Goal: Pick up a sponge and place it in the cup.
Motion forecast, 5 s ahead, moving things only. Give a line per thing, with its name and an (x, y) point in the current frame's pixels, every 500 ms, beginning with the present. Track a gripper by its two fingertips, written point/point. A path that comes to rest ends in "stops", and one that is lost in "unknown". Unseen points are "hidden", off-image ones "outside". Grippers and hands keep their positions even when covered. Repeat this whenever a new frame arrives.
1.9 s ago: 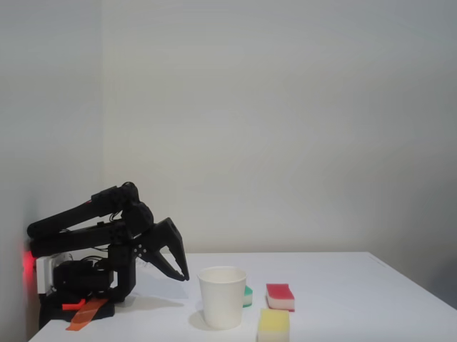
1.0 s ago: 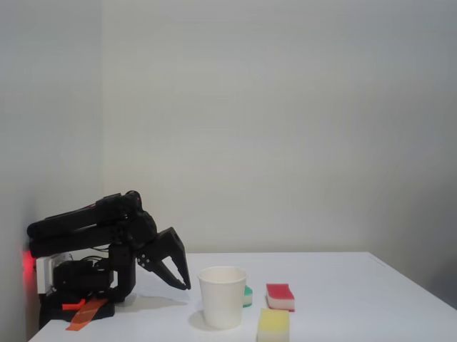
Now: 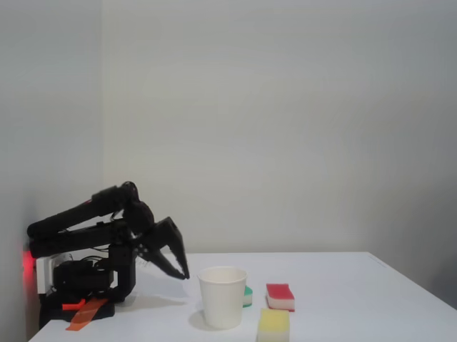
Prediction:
yellow and white sponge: hidden hidden hidden hidden hidden (227, 274) (241, 272) (241, 253) (241, 221) (235, 209) (228, 215)
black robot gripper: (183, 279)/(189, 278) (180, 271)/(185, 271) (183, 267)/(197, 265) (198, 268)/(227, 263) (211, 270)/(243, 269) (209, 280)/(239, 282) (239, 287)/(250, 288) (241, 271)/(246, 272) (242, 242)/(247, 242) (232, 232)/(237, 233) (219, 239)/(225, 241)

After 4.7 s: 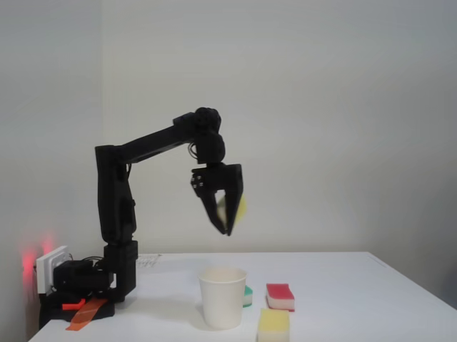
yellow and white sponge: (231, 210) (226, 218) (220, 226) (220, 228) (220, 253) (222, 270) stops
black robot gripper: (224, 234)/(229, 236) (216, 243)/(222, 245) (209, 252)/(215, 254) (209, 253)/(214, 255) (200, 255)/(214, 256) (201, 252)/(214, 252) (205, 248)/(212, 249) (195, 261)/(200, 262) (177, 284)/(181, 285) (180, 287)/(185, 287) (184, 290)/(189, 289)

